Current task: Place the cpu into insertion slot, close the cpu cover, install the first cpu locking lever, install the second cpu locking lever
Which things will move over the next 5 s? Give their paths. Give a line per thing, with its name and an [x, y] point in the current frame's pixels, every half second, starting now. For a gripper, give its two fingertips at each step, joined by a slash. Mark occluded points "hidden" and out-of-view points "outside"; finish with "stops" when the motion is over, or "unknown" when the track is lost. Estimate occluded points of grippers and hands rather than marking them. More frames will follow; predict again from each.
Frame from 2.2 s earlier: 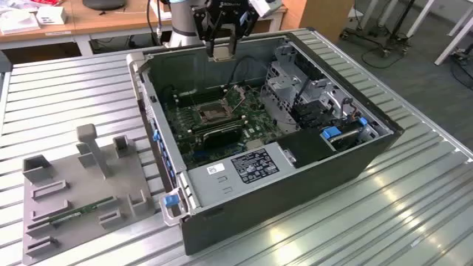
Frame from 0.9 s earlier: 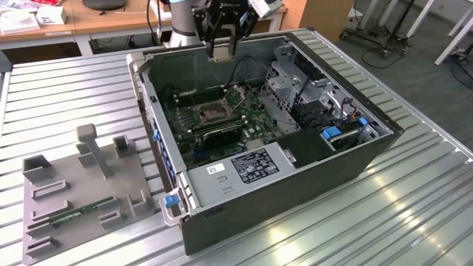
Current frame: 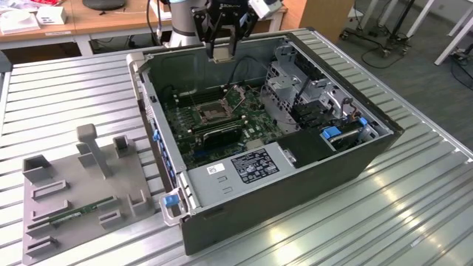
silver CPU chip: [221, 55] [221, 57] [221, 58] [221, 60] [222, 62] [222, 63] [222, 64] stops
gripper: [229, 56]/[211, 59] [229, 58]/[211, 61] [229, 60]/[211, 62] [230, 62]/[211, 63] [230, 64]/[211, 64] [231, 66]/[212, 65] [232, 67]/[212, 65] [232, 68]/[213, 66] [233, 70]/[214, 66] stops

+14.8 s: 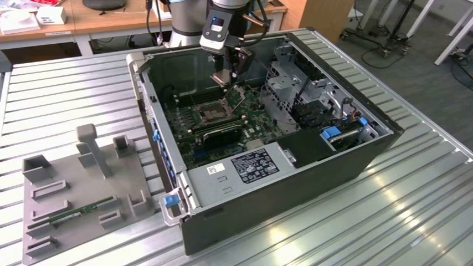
gripper: [233, 85]/[221, 75] [233, 85]/[221, 75] [233, 86]/[221, 76] [233, 87]/[221, 77] [232, 89]/[221, 78] [232, 90]/[222, 80] [232, 92]/[223, 81] stops

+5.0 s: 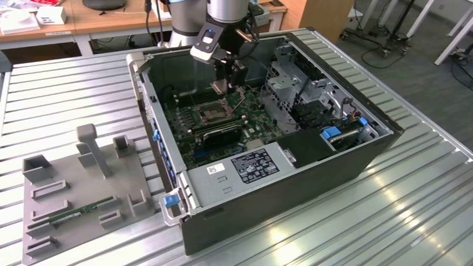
silver CPU chip: [220, 86] [218, 89] [217, 90] [217, 92] [217, 94] [217, 97] [216, 99] [216, 101] [215, 102] [215, 104] [214, 106]
gripper: [231, 94]/[222, 83] [228, 96]/[219, 85] [227, 98]/[219, 87] [226, 100]/[219, 89] [226, 102]/[218, 91] [226, 105]/[218, 94] [225, 107]/[218, 96] [224, 108]/[217, 97] [224, 110]/[216, 99] [223, 112]/[215, 101] [222, 114]/[215, 103]

